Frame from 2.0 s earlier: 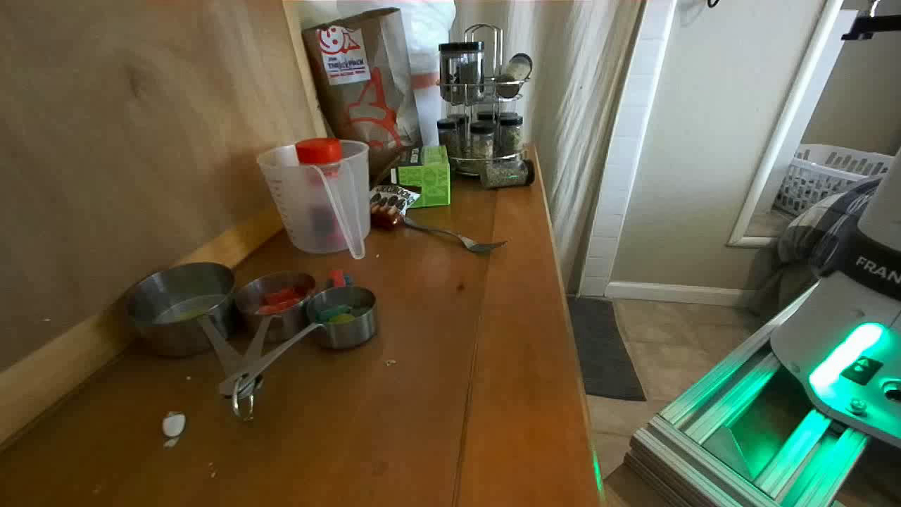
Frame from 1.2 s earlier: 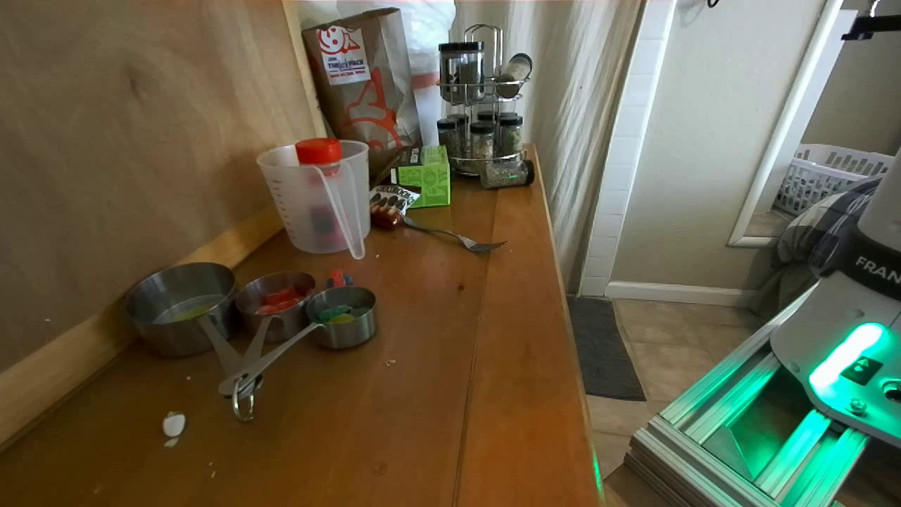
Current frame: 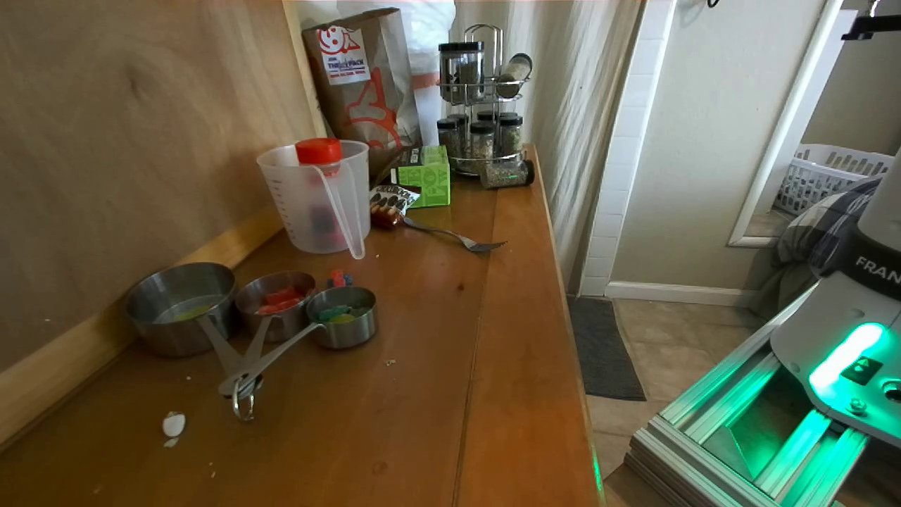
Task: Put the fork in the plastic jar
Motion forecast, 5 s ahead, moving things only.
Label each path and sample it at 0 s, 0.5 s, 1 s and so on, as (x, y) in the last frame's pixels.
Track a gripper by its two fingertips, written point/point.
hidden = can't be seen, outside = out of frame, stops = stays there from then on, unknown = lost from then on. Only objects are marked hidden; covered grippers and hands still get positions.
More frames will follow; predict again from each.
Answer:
metal fork: (456, 237) (456, 237) (456, 237) (456, 237) (456, 237) (456, 237) (456, 237) (456, 237) (456, 237) (455, 238) (508, 231)
gripper: outside outside outside outside (537, 50)/(513, 44) (543, 105)/(525, 98) (481, 158)/(448, 158) (470, 205)/(431, 219) (473, 223)/(444, 238) (458, 238)/(452, 241) (509, 233)/(506, 235)

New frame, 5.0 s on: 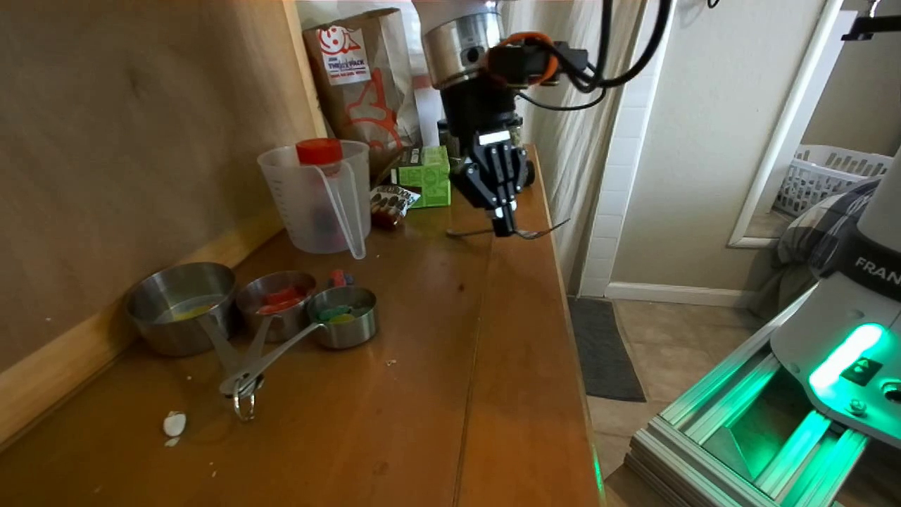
metal fork: (508, 231) (506, 187) (403, 96) (364, 70) (336, 54) (309, 40) (290, 45) (272, 51) (251, 46) (229, 20) (233, 22)
gripper: (509, 233)/(506, 235) (510, 190)/(508, 191) (404, 104)/(401, 104) (347, 66)/(343, 65) (289, 42)/(284, 40) (305, 37)/(301, 35) (301, 25)/(297, 24) (249, 41)/(243, 39) (247, 46)/(242, 44) outside outside

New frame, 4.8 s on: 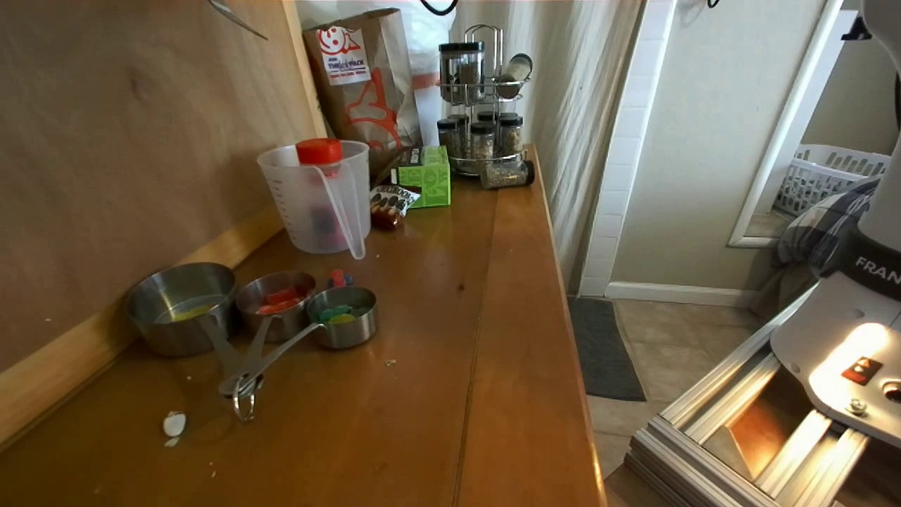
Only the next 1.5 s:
metal fork: (224, 11) (246, 39) (259, 85) (272, 131)
gripper: outside (229, 6)/(223, 4) (248, 83)/(243, 82) (259, 111)/(245, 110)

